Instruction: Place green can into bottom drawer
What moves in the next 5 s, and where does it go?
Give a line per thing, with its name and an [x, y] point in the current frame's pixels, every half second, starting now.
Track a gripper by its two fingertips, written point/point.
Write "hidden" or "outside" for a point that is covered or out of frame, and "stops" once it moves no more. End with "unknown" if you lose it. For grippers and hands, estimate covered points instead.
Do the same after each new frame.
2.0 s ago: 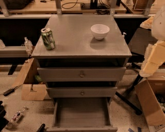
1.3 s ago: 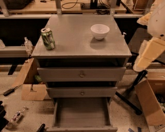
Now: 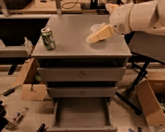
green soda can: [48, 39] [48, 39] [48, 39] [48, 39] [48, 39] [48, 39] [48, 39] [47, 39] [43, 40] [42, 40] [42, 42]
robot gripper: [87, 40]/[106, 5] [82, 39]/[102, 3] [72, 41]/[90, 9] [57, 44]/[74, 16] [46, 47]/[62, 22] [42, 47]/[59, 24] [39, 46]/[55, 25] [36, 43]/[49, 28] [36, 39]/[44, 30] [35, 39]/[43, 30] [34, 41]/[43, 31]

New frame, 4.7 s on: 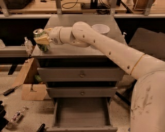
green soda can: [42, 40] [41, 43] [45, 58] [54, 73] [71, 78] [83, 81] [84, 82] [83, 86] [84, 96] [85, 104] [85, 107]
robot gripper: [34, 39]/[43, 30] [33, 42]/[42, 32] [37, 58]/[46, 46] [47, 75]/[56, 62] [65, 79]/[72, 68] [78, 82]/[85, 73] [80, 83]/[86, 74] [79, 87]/[85, 77] [80, 97]/[85, 88] [82, 106]/[86, 96] [82, 109]/[86, 99]

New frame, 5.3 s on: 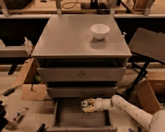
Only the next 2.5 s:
green soda can: [86, 108] [82, 109] [80, 110] [78, 113] [78, 113] [80, 114]
robot gripper: [82, 109]/[86, 100] [79, 111]/[83, 102] [77, 113]/[80, 104] [76, 115]/[78, 106] [76, 115]/[78, 106] [77, 121]/[79, 103]

